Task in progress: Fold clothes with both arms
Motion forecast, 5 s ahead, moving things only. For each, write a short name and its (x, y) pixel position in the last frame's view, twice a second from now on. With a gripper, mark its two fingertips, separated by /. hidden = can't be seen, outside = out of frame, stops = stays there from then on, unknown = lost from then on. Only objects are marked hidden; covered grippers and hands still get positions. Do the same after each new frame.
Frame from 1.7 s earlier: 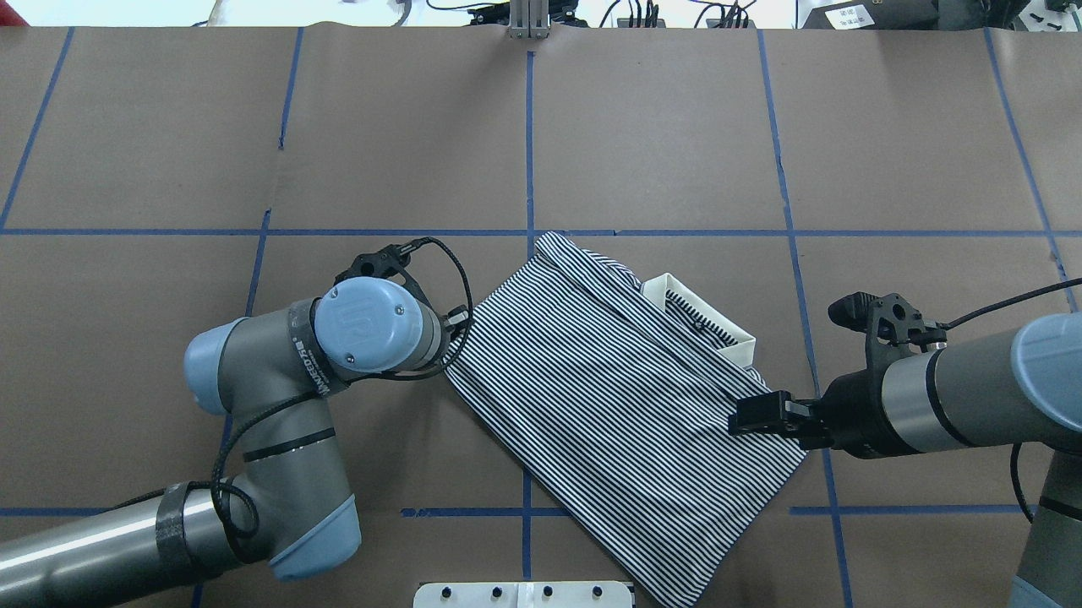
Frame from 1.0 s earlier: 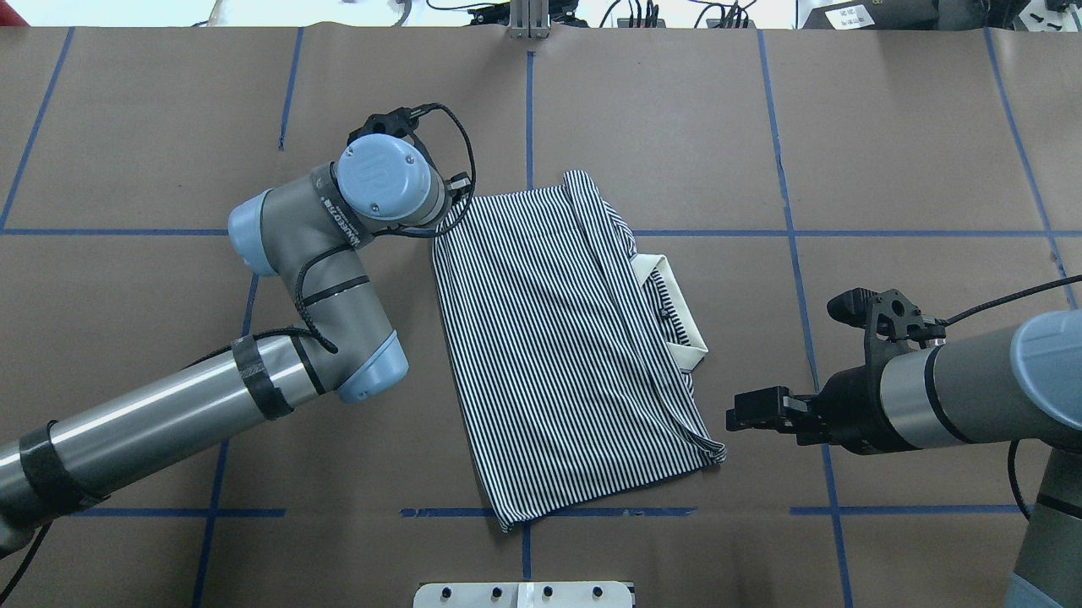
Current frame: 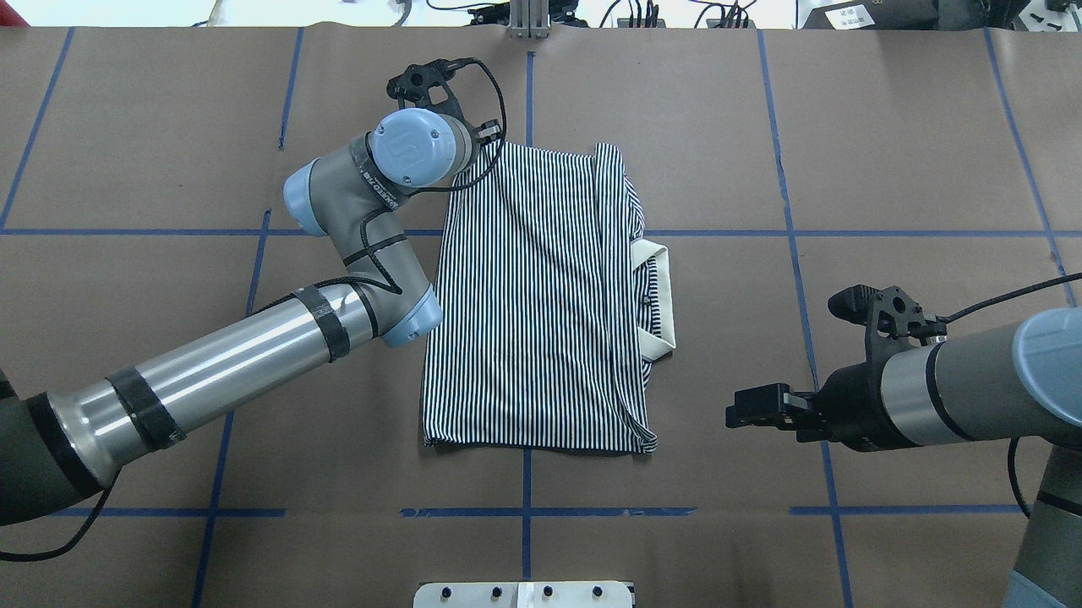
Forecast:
robot's left gripper: (469, 144)/(471, 144) (453, 128)/(482, 116) (427, 133)/(481, 112) (384, 173)/(444, 151) (369, 211)/(431, 190) (368, 217)/(430, 197) (366, 222)/(428, 201) stops
robot's right gripper: (728, 418)/(793, 432) (733, 410)/(797, 424) (720, 396)/(784, 408) (663, 399)/(732, 402) (603, 412)/(672, 405) (612, 413)/(676, 396) (619, 408)/(681, 390) (621, 411)/(682, 392) (629, 405)/(689, 385) (680, 395)/(741, 376) (672, 374)/(735, 354)

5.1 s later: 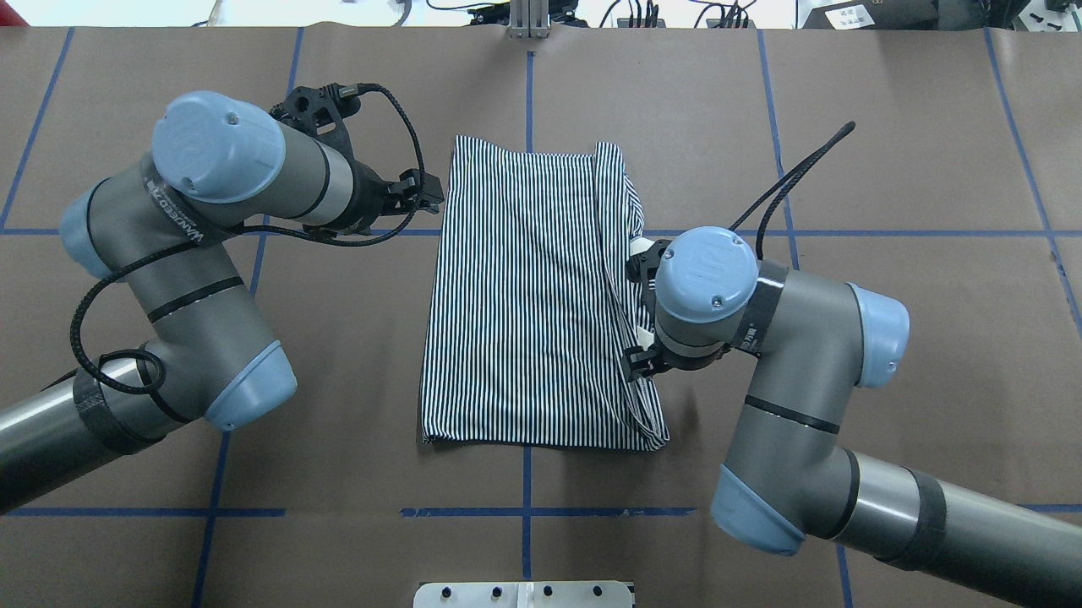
robot's right gripper: (651, 375)/(713, 355) (627, 402)/(687, 380) (630, 412)/(689, 389) (636, 408)/(695, 385) (654, 396)/(713, 375) (685, 383)/(746, 363) (640, 344)/(701, 326) (618, 330)/(677, 310) (626, 334)/(684, 314) (638, 330)/(696, 310) (702, 303)/(760, 280)

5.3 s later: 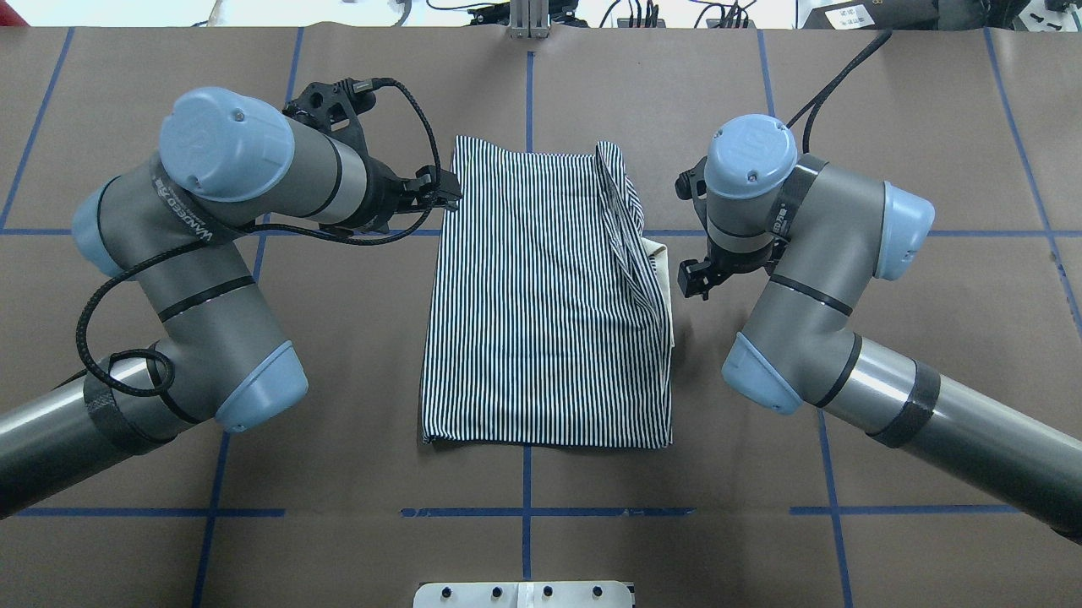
striped shirt: (544, 301) (544, 301) (544, 301) (544, 301) (545, 300) (551, 298) (577, 288) stops
robot's left gripper: (389, 223)/(452, 203) (389, 224)/(452, 203) (388, 228)/(450, 208) (386, 229)/(449, 209) (387, 229)/(449, 210) (390, 227)/(453, 207) (393, 223)/(457, 202) (398, 260)/(461, 236) (421, 384)/(477, 349) (445, 404)/(494, 367) (450, 401)/(492, 368)
robot's right gripper: (691, 282)/(751, 259) (613, 240)/(670, 219) (600, 248)/(655, 227) (608, 254)/(662, 233) (618, 253)/(672, 233) (657, 239)/(710, 216) (680, 209)/(733, 185) (654, 206)/(712, 188) (664, 236)/(728, 230) (656, 246)/(722, 245) (655, 248)/(721, 247)

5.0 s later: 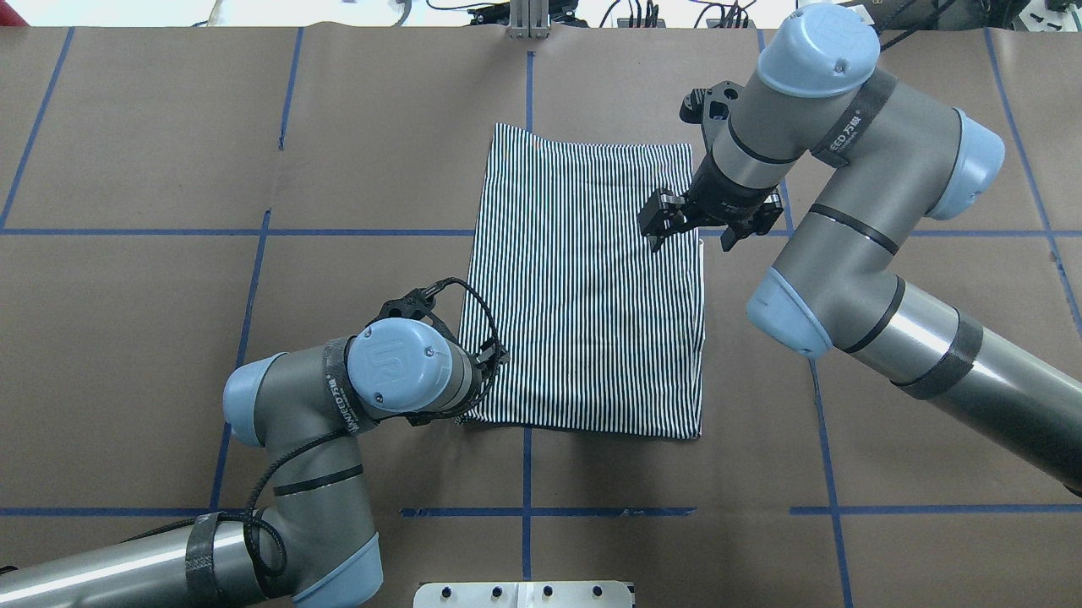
robot's left gripper: (450, 401)/(492, 368) (454, 400)/(491, 371) (465, 392)/(480, 380) (468, 395)/(468, 395) (466, 414)/(470, 411) (452, 432)/(491, 405) (450, 439)/(495, 408) (463, 433)/(490, 414) (478, 424)/(479, 423) stops
robot's right gripper: (655, 248)/(721, 247) (657, 248)/(722, 247) (657, 248)/(722, 247) (657, 249)/(722, 248) (655, 251)/(720, 251) (654, 253)/(719, 253) (654, 253)/(720, 253) (655, 254)/(721, 254) (655, 254)/(720, 254) (637, 272)/(704, 282) (597, 335)/(660, 367)

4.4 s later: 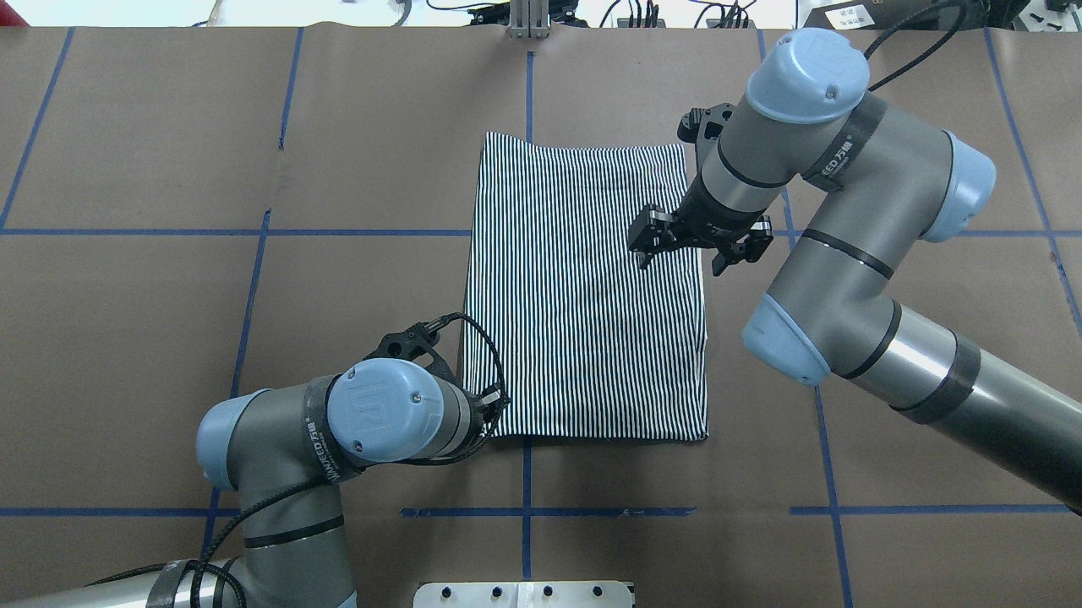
robot's right gripper: (642, 266)/(709, 273) (598, 327)/(663, 356) (607, 378)/(664, 414) (627, 391)/(683, 427) (630, 397)/(685, 433) (632, 404)/(684, 437) (636, 410)/(669, 431) (638, 410)/(656, 421) (640, 411)/(643, 413) (638, 411)/(650, 419) (621, 401)/(672, 433)

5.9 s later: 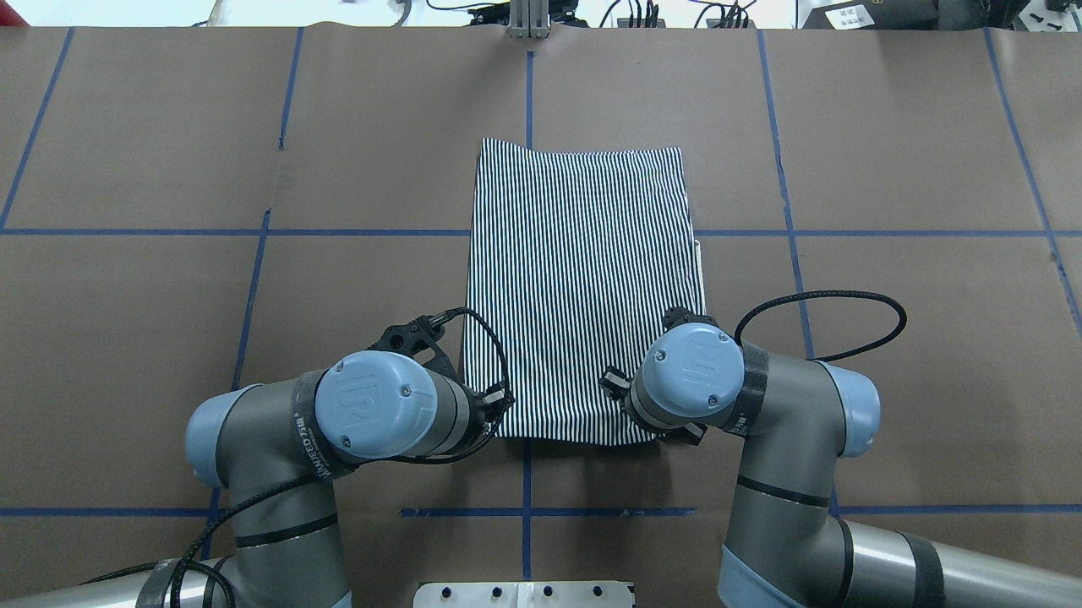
striped shirt: (583, 297) (583, 298) (583, 301) (562, 340) (549, 361) (549, 346) (548, 322) (551, 298) (558, 282) stops
robot's left gripper: (481, 423)/(482, 422) (482, 423)/(483, 422) (482, 425)/(484, 424) (477, 479)/(479, 478) (447, 516)/(448, 515) (443, 412)/(445, 411) (445, 352)/(446, 351) (395, 239)/(416, 223) (357, 221)/(410, 187) (388, 235)/(440, 198) (405, 238)/(457, 202)
robot's right gripper: (628, 407)/(655, 424) (639, 414)/(643, 416) (631, 413)/(635, 415) (620, 440)/(623, 442) (610, 466)/(613, 469) (595, 400)/(599, 402) (597, 343)/(601, 345) (602, 220)/(613, 224) (614, 169)/(663, 177) (616, 165)/(675, 170) (595, 205)/(660, 204)

